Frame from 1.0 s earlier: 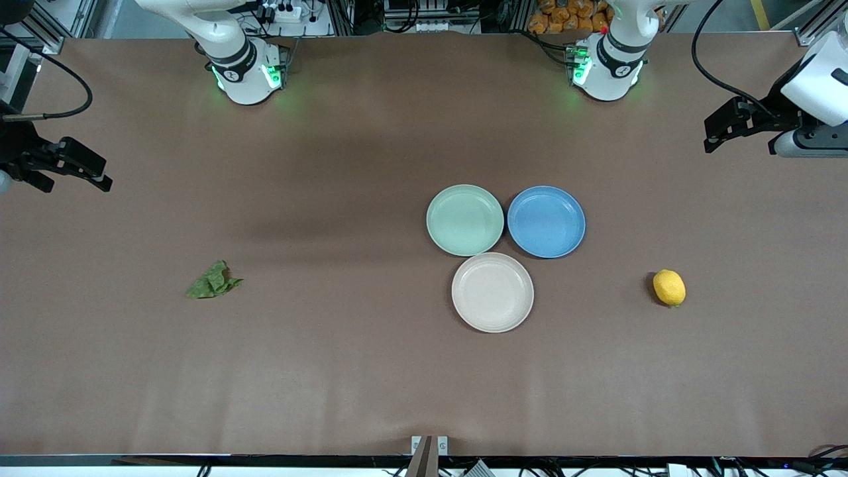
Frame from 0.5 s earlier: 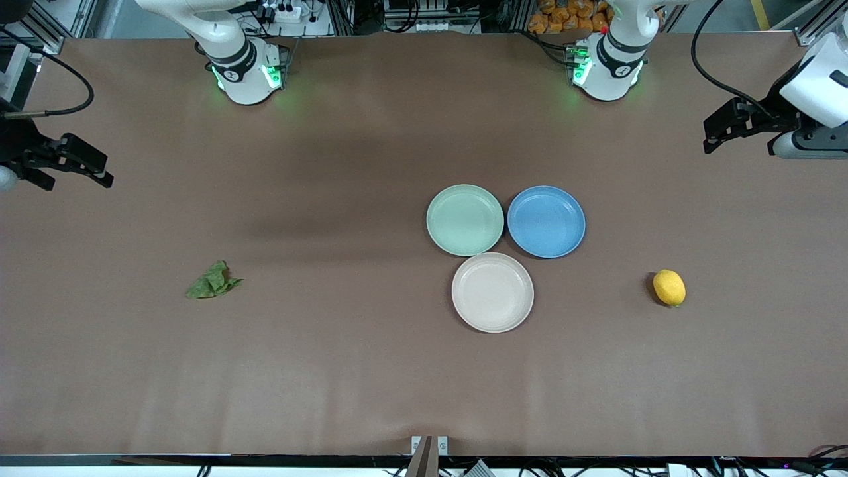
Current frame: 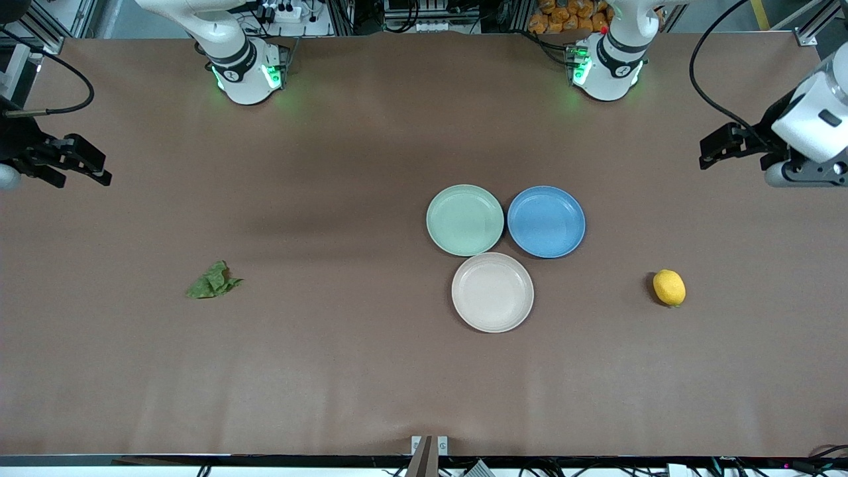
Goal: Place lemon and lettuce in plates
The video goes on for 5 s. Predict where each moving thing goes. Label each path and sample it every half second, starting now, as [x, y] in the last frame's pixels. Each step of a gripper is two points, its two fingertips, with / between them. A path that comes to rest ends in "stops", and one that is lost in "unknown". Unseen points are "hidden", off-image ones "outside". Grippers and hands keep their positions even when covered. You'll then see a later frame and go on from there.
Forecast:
yellow lemon: [669, 288] [669, 288] [669, 288] [669, 288] [669, 288] [669, 288] [669, 288] [669, 288] [669, 295] [644, 303] [599, 304]
green lettuce leaf: [213, 281] [213, 281] [213, 281] [213, 281] [213, 281] [213, 281] [213, 281] [213, 281] [210, 282] [211, 281] [246, 274]
robot's left gripper: [703, 165]/[759, 165] [708, 206]/[760, 204] [687, 259]/[732, 257] [676, 287]/[716, 281] [665, 290]/[701, 284] [663, 293]/[698, 286] [655, 293]/[688, 285] [651, 293]/[681, 284] [656, 296]/[678, 290] [637, 310]/[659, 301] [586, 310]/[608, 298]
robot's right gripper: [65, 183]/[109, 181] [85, 184]/[97, 183] [61, 181]/[109, 179] [81, 188]/[120, 186] [134, 226]/[160, 225] [166, 253]/[197, 253] [186, 276]/[214, 276] [195, 285]/[221, 285] [209, 288]/[214, 288] [206, 287]/[208, 287] [244, 282]/[246, 282]

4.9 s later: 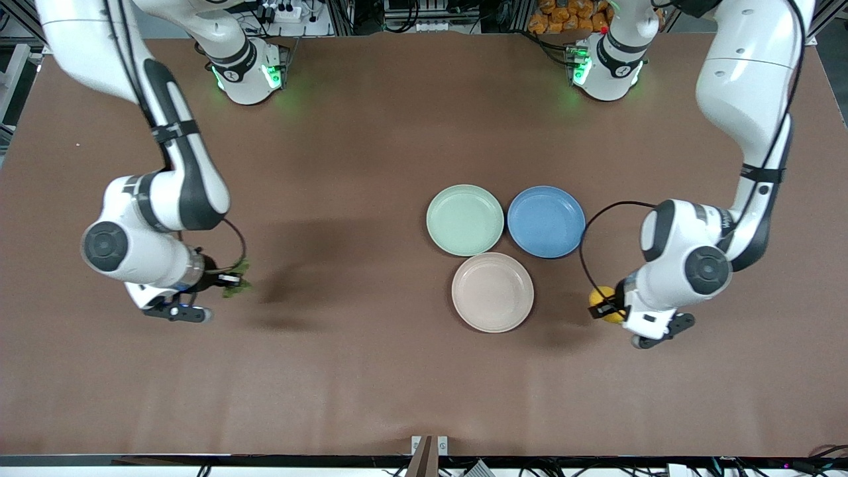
yellow lemon: [606, 305] [571, 301] [542, 297] [520, 293] [504, 290] stops
green lettuce leaf: [231, 278] [317, 252] [385, 231] [430, 217] [461, 208] [458, 215] stops
robot's left gripper: [595, 311]/[617, 299] [556, 305]/[578, 293] [530, 307]/[552, 295] [500, 296]/[522, 285] [493, 299]/[524, 284] [578, 327]/[606, 304] [604, 287]/[637, 268] [627, 252]/[665, 236] [638, 248]/[675, 235] [645, 250]/[682, 237] [660, 230]/[703, 220]
robot's right gripper: [231, 283]/[233, 283] [320, 263]/[321, 264] [394, 232]/[395, 233] [444, 217]/[446, 217] [455, 204]/[469, 211] [436, 212]/[466, 228] [393, 203]/[431, 220] [279, 177]/[323, 188] [159, 186]/[206, 192] [77, 195]/[127, 196] [51, 192]/[105, 190]

